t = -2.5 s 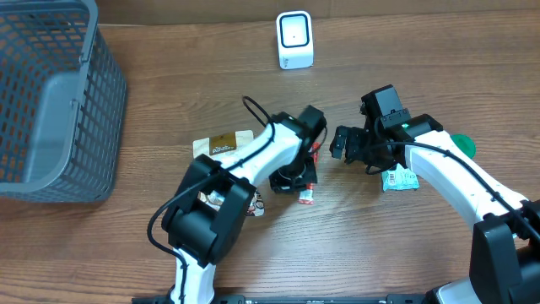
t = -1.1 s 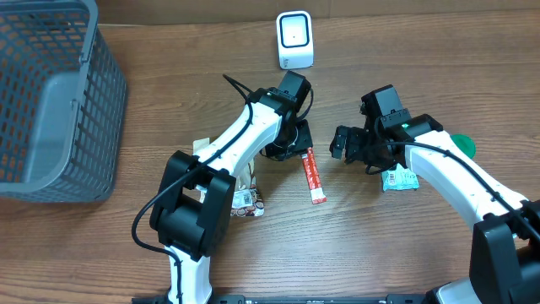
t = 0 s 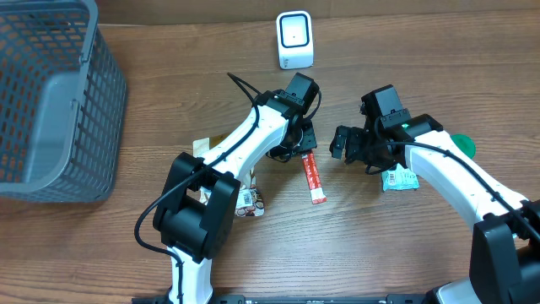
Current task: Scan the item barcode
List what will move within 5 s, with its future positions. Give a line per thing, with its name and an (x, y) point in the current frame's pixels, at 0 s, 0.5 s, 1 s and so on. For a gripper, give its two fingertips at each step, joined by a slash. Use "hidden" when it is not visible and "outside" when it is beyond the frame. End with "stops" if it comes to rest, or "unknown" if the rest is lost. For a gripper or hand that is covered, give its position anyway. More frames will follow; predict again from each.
robot's right gripper: (331, 151)/(367, 158) (331, 151)/(367, 158) (331, 151)/(367, 158) (331, 151)/(367, 158) (331, 151)/(367, 158) (331, 151)/(367, 158) (332, 151)/(369, 157) (325, 156)/(356, 161) (300, 182)/(320, 184) (300, 193)/(312, 195) (302, 195)/(302, 195)

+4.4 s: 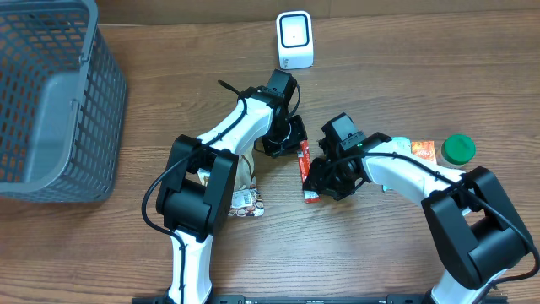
red stick packet: (307, 171) (303, 172) (302, 172) (302, 171) (303, 167) (311, 134) (305, 61) (308, 14) (313, 14) (309, 13) (307, 20)
robot's left gripper: (299, 150)/(299, 150) (299, 151)/(299, 151) (295, 147)/(295, 147) (216, 121)/(246, 112) (167, 126)/(207, 109) stops
robot's right gripper: (303, 191)/(316, 193) (302, 195)/(302, 195) (305, 194)/(305, 194) (306, 193)/(306, 193) (306, 193)/(306, 193) (326, 145)/(326, 145) (334, 62)/(334, 62) (332, 31)/(332, 31) (342, 23)/(342, 23) (329, 19)/(329, 19) (322, 36)/(322, 36)

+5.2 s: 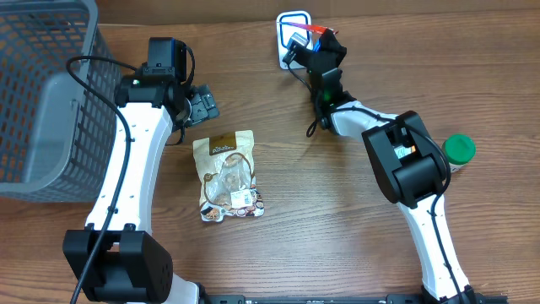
red stick packet: (308, 27) (315, 34) (318, 35) (314, 25) (307, 8) (323, 22) (366, 89) (401, 150) stops
robot's right gripper: (328, 38)/(328, 38) (331, 44)/(331, 44) (333, 48)/(333, 48) (336, 34)/(336, 34) (313, 31)/(313, 31) (347, 53)/(347, 53) (397, 141)/(397, 141) (388, 174)/(415, 175) (360, 153)/(390, 158) (286, 156)/(321, 158) (257, 187)/(294, 179)

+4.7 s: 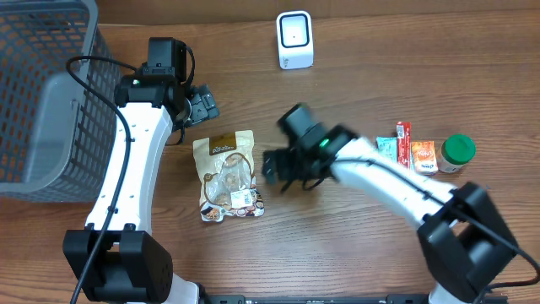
beige snack pouch: (228, 176) (228, 176) (228, 176) (228, 176) (234, 175) (266, 174) (272, 175) (274, 174) (277, 173) stops
robot's left gripper: (167, 126)/(207, 109) (167, 126)/(207, 109) (203, 128)/(212, 124) (216, 171)/(216, 171) (219, 173)/(219, 173) (260, 170)/(260, 170) (254, 163)/(254, 163) (253, 198)/(253, 198) (254, 202)/(254, 202) (252, 192)/(253, 192) (239, 172)/(242, 172)
robot's right gripper: (264, 174)/(301, 170) (262, 184)/(299, 177) (266, 187)/(304, 180) (261, 183)/(298, 177) (258, 180)/(295, 175) (264, 185)/(301, 179) (268, 182)/(305, 179) (282, 152)/(317, 153) (272, 143)/(302, 140) (283, 164)/(308, 161) (276, 197)/(302, 197)

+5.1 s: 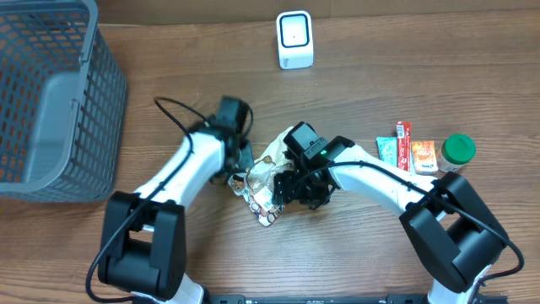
beige snack pouch: (279, 174) (279, 174) (279, 174) (279, 174) (280, 172) (281, 173) (280, 167) (292, 163) (304, 161) stops
robot's left gripper: (233, 166)/(237, 165) (216, 170)/(248, 162) (232, 193)/(261, 185) (238, 191)/(264, 183) (240, 185)/(265, 177) (250, 185)/(262, 180) (246, 178)/(253, 175) (256, 157)/(261, 155) (245, 157)/(263, 152) (259, 159)/(289, 156) (261, 166)/(290, 162)
robot's right gripper: (274, 204)/(300, 202) (278, 172)/(308, 171) (287, 152)/(314, 152) (287, 168)/(313, 165) (286, 169)/(311, 167) (284, 169)/(313, 166) (295, 163)/(324, 166) (301, 157)/(321, 161) (299, 157)/(317, 161) (304, 159)/(327, 162) (310, 149)/(337, 151)

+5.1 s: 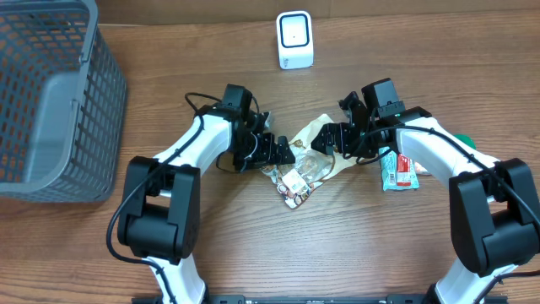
beige snack pouch: (307, 160) (310, 160) (302, 161) (298, 165) (291, 169) (285, 162) (285, 154) (286, 150) (284, 148) (286, 146) (288, 144)
robot's left gripper: (263, 165)/(292, 162) (267, 165)/(295, 162) (268, 166)/(293, 162) (269, 166)/(289, 163) (273, 170)/(280, 167) (261, 158)/(267, 155) (264, 146)/(269, 143) (270, 146)/(275, 143) (270, 144)/(276, 141) (263, 134)/(276, 130) (210, 86)/(230, 78)
robot's right gripper: (312, 149)/(339, 150) (315, 151)/(341, 153) (300, 160)/(325, 164) (292, 164)/(313, 169) (289, 166)/(309, 171) (293, 156)/(315, 159) (314, 149)/(337, 157) (286, 156)/(303, 156) (290, 151)/(297, 150) stops

